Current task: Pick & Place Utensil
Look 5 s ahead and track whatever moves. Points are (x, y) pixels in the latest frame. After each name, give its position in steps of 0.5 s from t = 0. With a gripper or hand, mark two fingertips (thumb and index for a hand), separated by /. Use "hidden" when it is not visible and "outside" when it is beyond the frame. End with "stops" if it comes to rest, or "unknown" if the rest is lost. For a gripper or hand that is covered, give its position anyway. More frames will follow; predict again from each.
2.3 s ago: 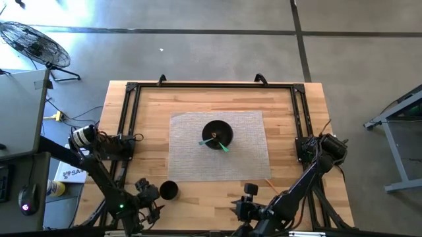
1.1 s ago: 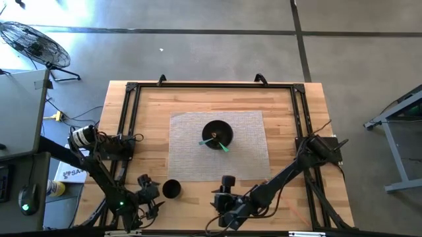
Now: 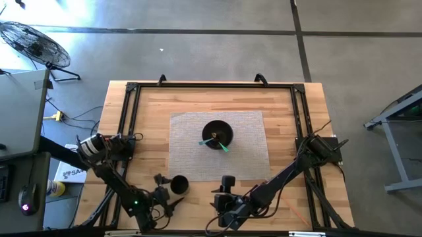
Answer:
black cup: (180, 186) (189, 190) (198, 194) (226, 184) (233, 192) (234, 195) (233, 197) (230, 197) (229, 197) (236, 192) (245, 161)
robot's left gripper: (179, 180)/(184, 197) (187, 179)/(194, 195) (198, 186)/(201, 199) (229, 178)/(232, 194) (237, 186)/(239, 202) (233, 187)/(235, 206) (229, 190)/(231, 209) (228, 190)/(229, 209) (228, 190)/(229, 210) (219, 189)/(220, 209) (210, 189)/(212, 208)
robot's right gripper: (210, 203)/(211, 193) (210, 204)/(211, 194) (219, 212)/(220, 201) (244, 211)/(245, 200) (249, 212)/(250, 202) (245, 209)/(248, 195) (234, 206)/(239, 188) (225, 210)/(230, 190) (224, 208)/(228, 189) (228, 206)/(232, 188) (238, 166)/(247, 151)

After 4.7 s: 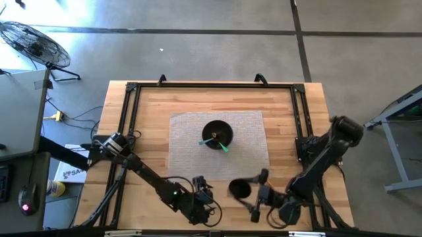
black cup: (240, 189) (249, 142) (255, 112) (256, 109) (256, 110) stops
robot's right gripper: (234, 198)/(239, 180) (239, 141)/(251, 129) (247, 112)/(260, 107) (248, 109)/(259, 103) (249, 111)/(259, 105) (248, 113)/(261, 105) (249, 118)/(260, 109) (252, 124)/(263, 116) (255, 140)/(264, 131) (264, 177)/(270, 168) (270, 191)/(275, 184)

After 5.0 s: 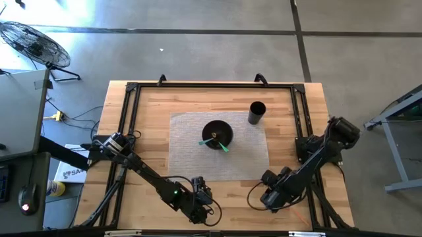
orange straw: (288, 203) (288, 203) (288, 203) (288, 203) (274, 179) (262, 148) (266, 109) (263, 87) (253, 95) (258, 99) (255, 101)
robot's right gripper: (270, 191)/(275, 184) (269, 188)/(274, 183) (270, 188)/(272, 185) (269, 186)/(270, 185) (262, 186)/(262, 186) (259, 133)/(259, 133) (282, 83)/(282, 83) (263, 73)/(263, 73) (251, 81)/(251, 81) (261, 85)/(261, 85) (254, 89)/(256, 89)

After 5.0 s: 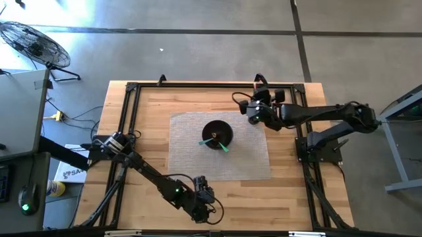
robot's left gripper: (213, 189)/(215, 208) (211, 188)/(212, 209) (206, 178)/(210, 198) (216, 172)/(220, 192) (219, 164)/(220, 185) (196, 148)/(196, 169) (182, 130)/(184, 149) (181, 113)/(187, 130) (176, 104)/(185, 120) (177, 107)/(185, 123) (178, 110)/(185, 127)
robot's right gripper: (254, 89)/(256, 89) (250, 98)/(256, 93) (254, 135)/(258, 129) (249, 165)/(251, 159) (245, 165)/(247, 159) (224, 163)/(222, 157) (248, 148)/(246, 143) (259, 136)/(258, 130) (261, 133)/(261, 128) (264, 136)/(264, 131) (265, 136)/(264, 131)

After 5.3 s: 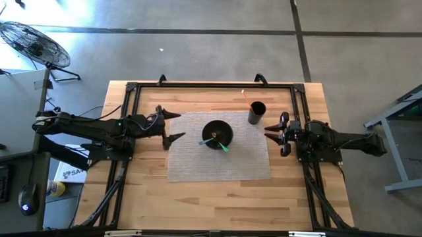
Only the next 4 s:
human hand: outside outside outside outside outside outside (37, 211)/(19, 204) (40, 203)/(29, 193) (40, 204)/(29, 194)
robot's left gripper: (181, 116)/(186, 133) (183, 125)/(184, 140) (175, 122)/(176, 133) (167, 135)/(166, 142) (168, 138)/(167, 143) stops

